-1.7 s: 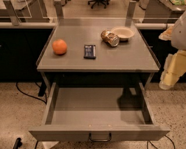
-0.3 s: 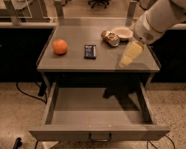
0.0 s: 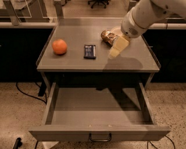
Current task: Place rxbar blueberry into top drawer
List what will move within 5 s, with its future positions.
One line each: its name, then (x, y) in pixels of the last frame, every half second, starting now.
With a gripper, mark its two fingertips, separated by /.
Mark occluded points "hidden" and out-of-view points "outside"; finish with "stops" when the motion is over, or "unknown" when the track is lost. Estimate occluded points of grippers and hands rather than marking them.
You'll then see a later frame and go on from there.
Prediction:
robot gripper: (111, 57)/(114, 31) (106, 54)/(109, 32) (102, 55)/(108, 33) (99, 58)/(106, 35) (97, 59)/(105, 36) (94, 60)/(102, 38) (87, 62)/(95, 42) (82, 63)/(91, 45) (81, 64)/(89, 45) stops

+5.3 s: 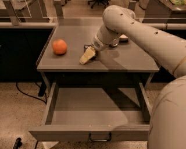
dark blue rxbar blueberry: (90, 52) (89, 52) (89, 52) (90, 53) (93, 54) (95, 58) (101, 67) (101, 71) (100, 77) (106, 90) (110, 97)
robot gripper: (81, 63)/(89, 47) (84, 59)/(88, 50) (85, 57)/(88, 50) (87, 58)/(90, 51) (91, 59)/(94, 52) (94, 64)/(97, 56) (101, 74)/(104, 64) (102, 79)/(105, 68) (101, 86)/(104, 74) (106, 99)/(110, 88) (110, 105)/(115, 94)

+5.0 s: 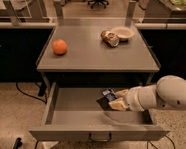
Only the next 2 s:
dark blue rxbar blueberry: (110, 97) (109, 98) (109, 98) (109, 100) (109, 107)
robot gripper: (110, 105)/(115, 94) (110, 105)/(113, 95) (110, 104)/(113, 95) (109, 105)/(113, 96) (107, 108)/(112, 97)

